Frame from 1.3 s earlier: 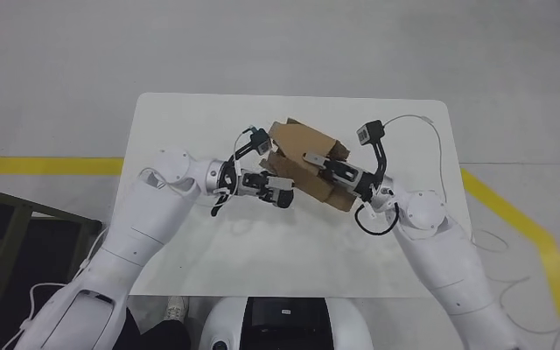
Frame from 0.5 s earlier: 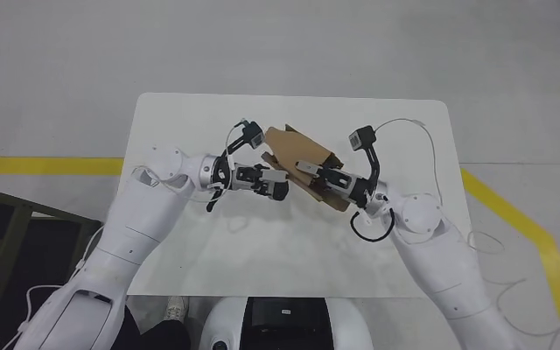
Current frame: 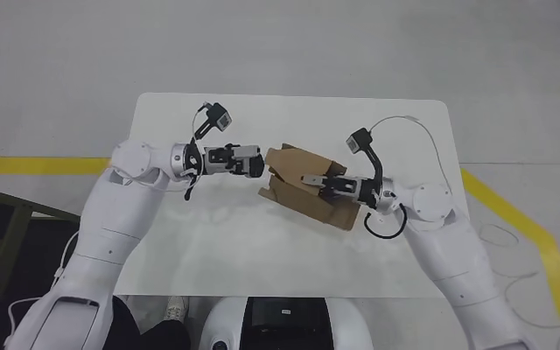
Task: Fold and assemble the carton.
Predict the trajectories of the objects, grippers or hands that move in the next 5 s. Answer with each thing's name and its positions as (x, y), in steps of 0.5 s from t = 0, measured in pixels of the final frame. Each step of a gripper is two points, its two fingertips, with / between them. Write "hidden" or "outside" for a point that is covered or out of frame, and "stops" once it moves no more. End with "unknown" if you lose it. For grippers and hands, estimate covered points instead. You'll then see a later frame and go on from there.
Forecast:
brown cardboard carton: (310, 187) (307, 190) (305, 193) (303, 196) (299, 194) (296, 189) (297, 181) (302, 181) (302, 185) (306, 182) (308, 169)
robot's left gripper: (264, 165)/(258, 150) (267, 168)/(258, 150) (268, 169)/(261, 155) (272, 172)/(271, 165) (273, 172)/(273, 171) (272, 171)/(272, 171) (273, 173)/(273, 173) (272, 172)/(272, 172) (272, 169)/(272, 169) (269, 169)/(268, 161) (277, 187)/(270, 176)
robot's right gripper: (301, 178)/(301, 178) (296, 185)/(296, 185) (293, 186)/(293, 186) (293, 188)/(293, 188) (291, 190)/(291, 190) (299, 181)/(297, 184) (313, 171)/(304, 177) (303, 171)/(299, 173) (296, 177)/(295, 177) (297, 175)/(297, 175) (307, 154)/(307, 154)

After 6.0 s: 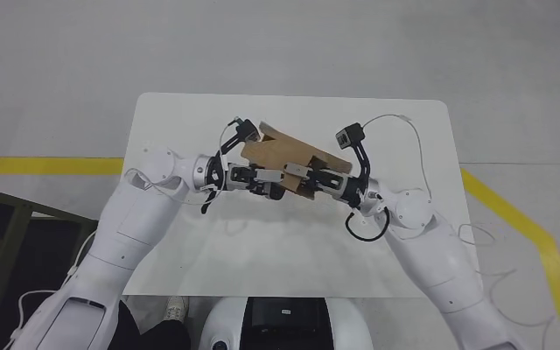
brown cardboard carton: (296, 160) (312, 171) (311, 189) (308, 194) (304, 195) (304, 196) (300, 197) (293, 199) (293, 198) (292, 198) (301, 183)
robot's left gripper: (286, 188)/(282, 176) (273, 175)/(265, 161) (269, 175)/(262, 160) (268, 170)/(255, 156) (287, 178)/(273, 162) (294, 180)/(286, 166) (271, 166)/(265, 151) (269, 163)/(264, 148) (273, 164)/(268, 150) (271, 159)/(265, 144) (276, 168)/(272, 155)
robot's right gripper: (284, 167)/(284, 167) (304, 171)/(304, 171) (304, 182)/(304, 182) (300, 187)/(300, 187) (294, 186)/(294, 186) (295, 186)/(295, 186) (296, 183)/(296, 183) (287, 195)/(286, 195) (279, 203)/(279, 203) (287, 190)/(287, 190) (296, 174)/(296, 174)

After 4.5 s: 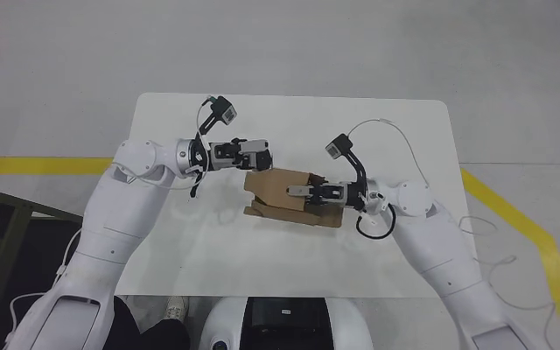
brown cardboard carton: (292, 198) (301, 183) (317, 168) (317, 163) (316, 157) (315, 154) (318, 166) (320, 172) (321, 176) (323, 179) (323, 180)
robot's left gripper: (271, 159)/(265, 144) (276, 168)/(272, 155) (280, 174)/(272, 158) (289, 180)/(282, 164) (290, 178)/(284, 161) (289, 176)/(282, 159) (275, 167)/(268, 150) (259, 164)/(254, 150) (258, 161)/(251, 156) (264, 160)/(262, 183) (256, 156)/(257, 203)
robot's right gripper: (287, 190)/(287, 190) (296, 174)/(296, 174) (313, 157)/(313, 157) (313, 154)/(313, 154) (306, 158)/(306, 158) (304, 159)/(304, 160) (314, 159)/(313, 159) (321, 170)/(321, 170) stops

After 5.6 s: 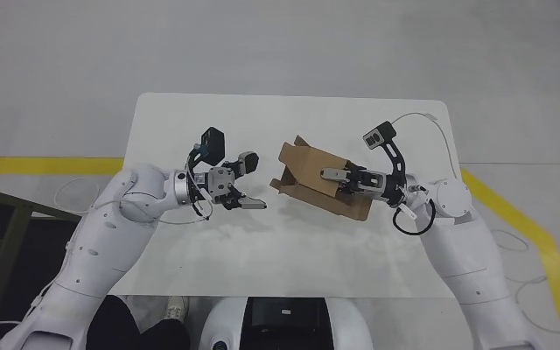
brown cardboard carton: (323, 180) (323, 180) (323, 180) (323, 180) (320, 184) (317, 186) (314, 188) (314, 192) (315, 193) (314, 195) (314, 198)
robot's left gripper: (258, 158)/(265, 208) (258, 160)/(266, 208) (247, 153)/(261, 207) (267, 167)/(273, 227) (279, 169)/(281, 232) (285, 168)/(283, 234) (288, 167)/(286, 233) (290, 166)/(287, 231) (290, 173)/(286, 226) (291, 183)/(289, 217) (287, 185)/(284, 211)
robot's right gripper: (321, 173)/(320, 173) (321, 173)/(320, 173) (321, 173)/(320, 173) (321, 173)/(320, 173) (316, 176)/(316, 176) (314, 180)/(313, 180) (310, 186)/(310, 186) (309, 191)/(308, 191) (311, 190)/(311, 190) (311, 193)/(310, 194) (311, 197)/(311, 197)

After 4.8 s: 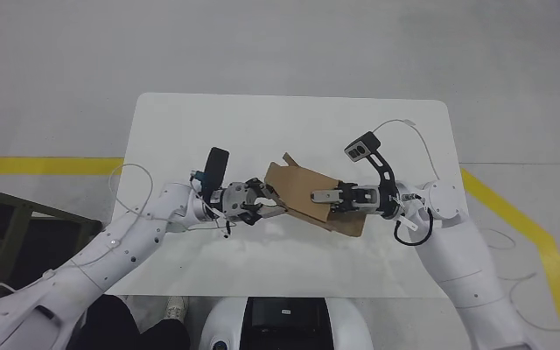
brown cardboard carton: (314, 198) (313, 199) (313, 201) (312, 202) (312, 203) (312, 206) (303, 217) (300, 218) (305, 210) stops
robot's left gripper: (288, 185)/(286, 211) (284, 186)/(281, 210) (283, 189)/(282, 199) (290, 191)/(287, 205) (291, 195)/(289, 210) (261, 161)/(262, 181) (261, 146)/(266, 166) (273, 163)/(273, 168) (277, 178)/(277, 178) (288, 188)/(288, 188) (281, 180)/(281, 180)
robot's right gripper: (311, 196)/(311, 197) (311, 198)/(311, 198) (309, 200)/(308, 201) (308, 200)/(308, 200) (308, 200)/(308, 200) (308, 201)/(308, 202) (298, 219)/(298, 219) (295, 212)/(295, 212) (300, 204)/(299, 204) stops

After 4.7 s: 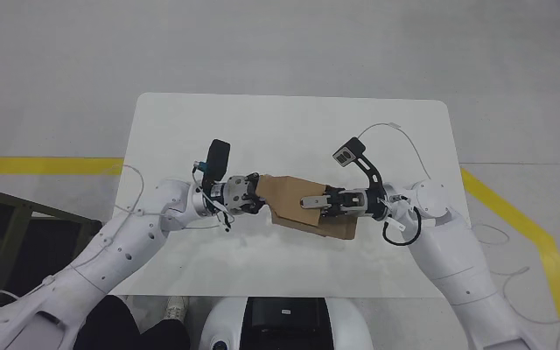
robot's left gripper: (288, 187)/(288, 188) (274, 175)/(275, 178) (258, 147)/(263, 193) (265, 147)/(270, 194) (279, 156)/(282, 207) (283, 154)/(285, 205) (264, 144)/(269, 191) (263, 157)/(266, 212) (271, 156)/(274, 208) (281, 160)/(282, 215) (274, 155)/(276, 209)
robot's right gripper: (300, 203)/(300, 203) (305, 201)/(305, 201) (304, 208)/(304, 208) (301, 213)/(301, 214) (301, 214)/(301, 214) (299, 217)/(298, 217) (304, 208)/(304, 208) (306, 203)/(305, 203) (302, 209)/(301, 209) stops

